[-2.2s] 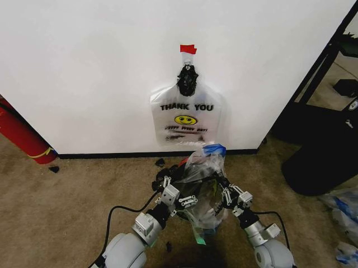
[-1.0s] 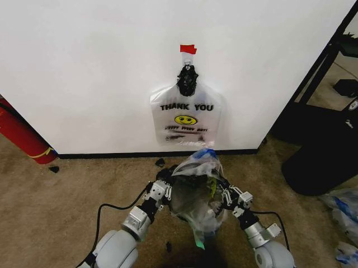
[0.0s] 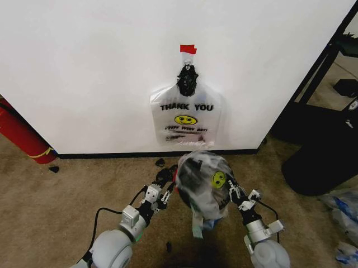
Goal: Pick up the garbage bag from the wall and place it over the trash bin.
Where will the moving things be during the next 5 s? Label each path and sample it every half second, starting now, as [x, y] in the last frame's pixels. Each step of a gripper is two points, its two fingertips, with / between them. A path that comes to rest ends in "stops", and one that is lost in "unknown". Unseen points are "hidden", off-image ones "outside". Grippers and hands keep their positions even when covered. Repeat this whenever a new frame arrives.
clear smiley-face plastic bag: [204, 186] [208, 182] [207, 181] [204, 181] [203, 180] [196, 177] [195, 176] [190, 180] [184, 186] [178, 187] [173, 190]
red trash bin with black rim: [204, 183] [207, 179] [207, 178] [204, 178] [204, 177] [199, 176] [198, 175] [193, 180] [186, 186] [180, 187] [175, 191]
robot's left gripper: [170, 179]/[175, 182] [164, 190]/[180, 193] [181, 205]/[203, 209] [183, 204]/[197, 207] [186, 205]/[188, 205] [169, 206]/[169, 206] [164, 200]/[165, 200] [157, 195]/[170, 199] [188, 184]/[198, 187] [192, 187]/[192, 187] [183, 180]/[183, 180]
robot's right gripper: [227, 175]/[227, 175] [233, 174]/[233, 174] [232, 174]/[232, 174] [229, 174]/[228, 174] [229, 173]/[229, 173] [226, 172]/[225, 172] [221, 173]/[221, 173] [226, 175]/[226, 175] [211, 177]/[211, 177] [206, 178]/[206, 178] [201, 181]/[200, 181]

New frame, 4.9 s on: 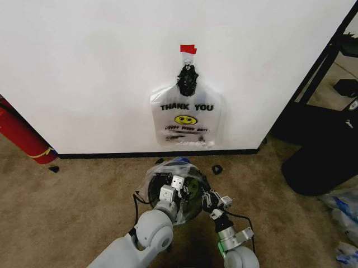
clear smiley-face plastic bag: [173, 190] [171, 192] [168, 194] [168, 195] [169, 196] [169, 196] [168, 197] [166, 198] [175, 195] [184, 198] [192, 206]
red trash bin with black rim: [176, 191] [173, 193] [170, 195] [169, 196] [170, 196] [171, 197] [170, 197] [169, 198] [177, 195] [186, 198] [194, 205]
robot's left gripper: [186, 181]/[186, 181] [176, 178]/[176, 178] [169, 174]/[169, 174] [181, 175]/[181, 175] [172, 167]/[172, 167] [175, 175]/[175, 175] [179, 196]/[179, 196] [166, 189]/[166, 189] [188, 189]/[188, 189] [188, 184]/[193, 188] [172, 161]/[187, 174]
robot's right gripper: [201, 180]/[201, 180] [198, 182]/[197, 182] [195, 184]/[194, 184] [199, 180]/[199, 180] [193, 185]/[193, 185] [194, 185]/[194, 185] [194, 184]/[194, 184] [192, 187]/[192, 187] [199, 182]/[199, 183] [217, 184]/[217, 184] [212, 185]/[212, 185]

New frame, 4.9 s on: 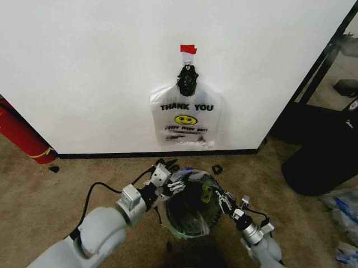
clear smiley-face plastic bag: [190, 203] [197, 217] [200, 224] [198, 223] [200, 206] [208, 186] [219, 169] [216, 167] [212, 169] [208, 171] [201, 175]
red trash bin with black rim: [192, 203] [199, 215] [201, 222] [200, 221] [201, 205] [208, 186] [217, 168] [215, 166] [212, 167] [208, 170] [203, 175]
robot's left gripper: [177, 161]/[191, 173] [170, 157]/[186, 173] [178, 169]/[189, 188] [178, 166]/[188, 184] [178, 154]/[190, 172] [145, 144]/[162, 155] [170, 178]/[188, 189] [165, 169]/[183, 178] [159, 172]/[176, 181] [150, 174]/[167, 186] [142, 185]/[158, 196]
robot's right gripper: [213, 184]/[213, 185] [218, 194]/[217, 195] [217, 200]/[217, 200] [214, 197]/[214, 198] [219, 187]/[219, 187] [240, 170]/[240, 170] [248, 165]/[248, 165] [245, 166]/[245, 166] [239, 166]/[239, 166] [237, 167]/[237, 167] [228, 168]/[228, 167]

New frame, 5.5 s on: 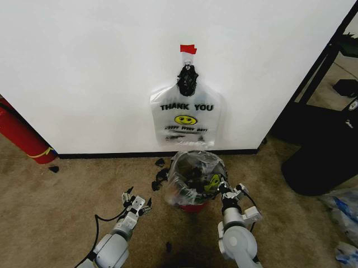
robot's left gripper: [134, 187]/[151, 197] [134, 186]/[151, 195] [131, 178]/[150, 187] [122, 133]/[148, 135] [126, 138]/[152, 140] [119, 143]/[147, 144] [120, 141]/[147, 142] [120, 141]/[147, 142] [122, 140]/[149, 141] [120, 139]/[148, 140] [116, 139]/[145, 139]
robot's right gripper: [222, 176]/[221, 176] [220, 181]/[218, 179] [229, 174]/[218, 168] [299, 161]/[263, 161] [315, 171]/[280, 166] [300, 170]/[268, 166] [309, 173]/[277, 167] [304, 170]/[271, 167] [306, 171]/[273, 167] [304, 168]/[271, 165] [305, 167]/[271, 164]

